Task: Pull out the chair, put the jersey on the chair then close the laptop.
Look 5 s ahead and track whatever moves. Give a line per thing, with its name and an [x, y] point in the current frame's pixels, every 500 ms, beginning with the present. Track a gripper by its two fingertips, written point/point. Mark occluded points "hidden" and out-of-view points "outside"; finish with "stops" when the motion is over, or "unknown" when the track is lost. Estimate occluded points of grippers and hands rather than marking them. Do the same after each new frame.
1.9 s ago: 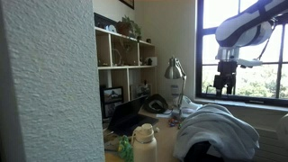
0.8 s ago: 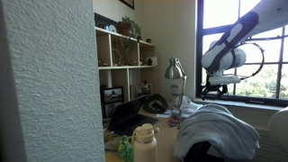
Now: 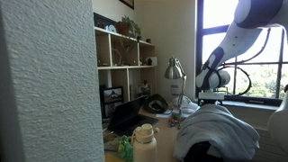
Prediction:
black leather office chair: [214, 143] [215, 143] [217, 143] [223, 142] [232, 140] [238, 138] [242, 137] stops
grey jersey: [216, 132] [217, 132] [220, 132] [227, 131] [235, 131] [243, 131] [247, 131] stops
gripper: [217, 112]/[203, 111] [221, 117]/[207, 116] [225, 117]/[211, 116] [228, 116]/[214, 115] [239, 112]/[225, 111] [253, 110]/[239, 109] [256, 100]/[242, 100] [242, 89]/[228, 89] [247, 92]/[231, 94] [261, 104]/[243, 107] [268, 109]/[249, 112]

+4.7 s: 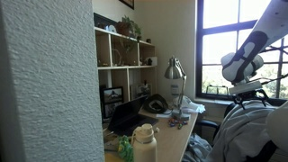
grey jersey: [247, 131] [247, 131] [247, 132] [245, 130] [241, 125] [234, 121] [222, 123] [212, 133] [213, 137] [215, 146] [215, 147]
gripper: [263, 106]/[245, 109] [271, 112]/[251, 114] [268, 115]/[256, 116] [259, 113]/[256, 113] [241, 104]/[238, 104] [221, 95]/[219, 95] [205, 96]/[202, 95] [205, 103]/[202, 102] [223, 103]/[216, 103] [222, 101]/[208, 101] [213, 100]/[198, 100]

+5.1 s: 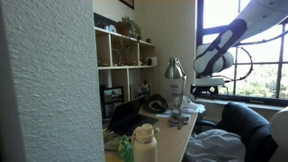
gripper: [211, 99]/[196, 99] [185, 95]/[172, 95] [157, 93]/[146, 92] [146, 90]/[136, 90] [145, 91]/[135, 90] [138, 96]/[129, 96] [131, 98]/[123, 100] [128, 96]/[119, 98] [127, 102]/[119, 104] [132, 106]/[124, 109] [138, 113]/[129, 116]

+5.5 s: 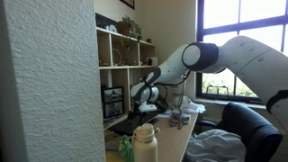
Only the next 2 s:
gripper: [140, 122]/[131, 124] [138, 125]/[128, 126] [137, 117]/[128, 118] [145, 105]/[135, 107] [155, 94]/[146, 96]

